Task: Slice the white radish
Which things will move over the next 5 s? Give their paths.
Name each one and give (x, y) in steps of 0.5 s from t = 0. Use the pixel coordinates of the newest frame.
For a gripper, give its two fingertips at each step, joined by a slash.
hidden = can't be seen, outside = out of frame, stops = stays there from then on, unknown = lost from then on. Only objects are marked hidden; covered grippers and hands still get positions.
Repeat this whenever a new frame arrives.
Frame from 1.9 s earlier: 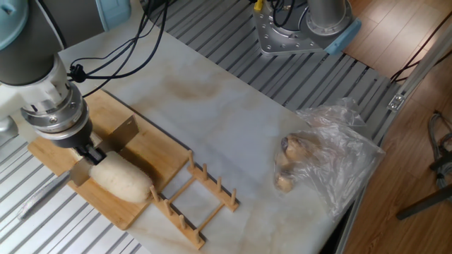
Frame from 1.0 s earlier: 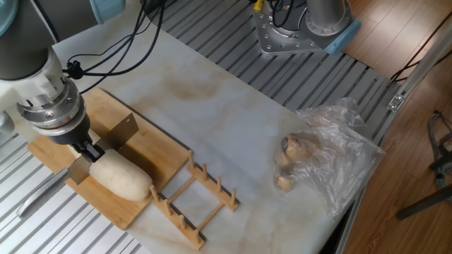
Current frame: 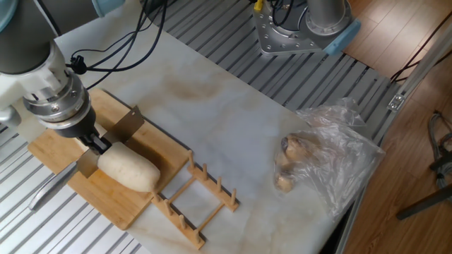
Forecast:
steel cleaver: (93, 155) (95, 151) (97, 151) (92, 160) (89, 165) (89, 165) (89, 165) (90, 162) stops

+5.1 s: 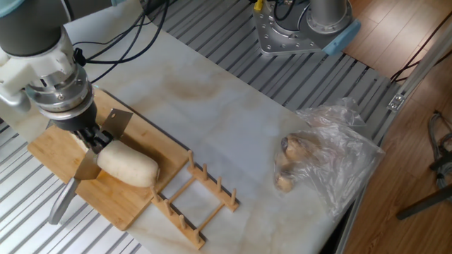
steel cleaver: (90, 161) (92, 159) (93, 158) (94, 157) (96, 157) stops
white radish: (109, 150) (111, 149) (111, 148) (113, 147) (115, 146) (116, 145) (116, 145) stops
gripper: (102, 148)/(93, 142) (105, 138)/(100, 134) (106, 132)/(105, 132) (109, 130)/(109, 129) (113, 129)/(113, 129) (114, 129)/(113, 128) (115, 130)/(114, 130) (117, 130)/(116, 129) (119, 129)/(118, 128) (121, 128)/(120, 128) (123, 128)/(122, 128)

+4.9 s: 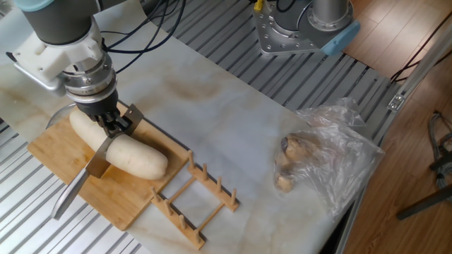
gripper: (122, 128)/(121, 128) (124, 128)/(123, 128) (125, 128)/(124, 128) (126, 129)/(125, 129) (128, 130)/(128, 129) (131, 128)/(131, 128) (133, 129)/(133, 129) (133, 129)/(132, 129) (131, 129)/(130, 129) (128, 132)/(125, 130) (127, 134)/(124, 132)

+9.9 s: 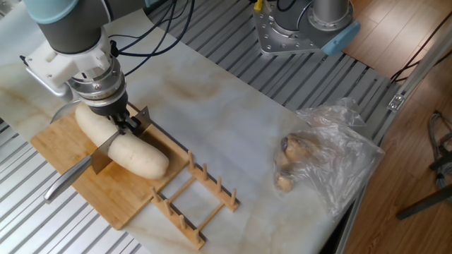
gripper: (127, 130)/(126, 130) (128, 130)/(127, 130) (129, 130)/(128, 130) (131, 130)/(130, 130) (132, 130)/(132, 130) (128, 130)/(128, 129) (126, 131)/(123, 129) (128, 135)/(120, 129) (131, 137)/(117, 128) (134, 137)/(116, 126) (136, 137)/(115, 125)

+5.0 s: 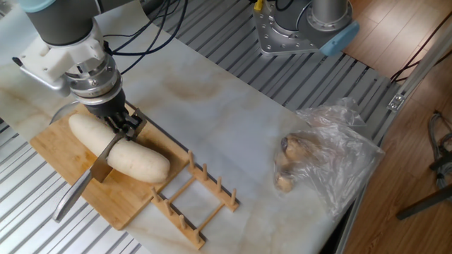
white radish: (119, 148) (119, 148) (119, 148) (119, 148) (119, 148) (119, 148) (121, 147) (122, 146) (123, 145) (126, 144) (130, 142)
gripper: (136, 137)/(115, 125) (133, 137)/(113, 125) (124, 135)/(111, 127) (118, 134)/(109, 128) (120, 136)/(112, 131) (119, 134)/(118, 133) (122, 133)/(122, 132) (125, 133)/(125, 133) stops

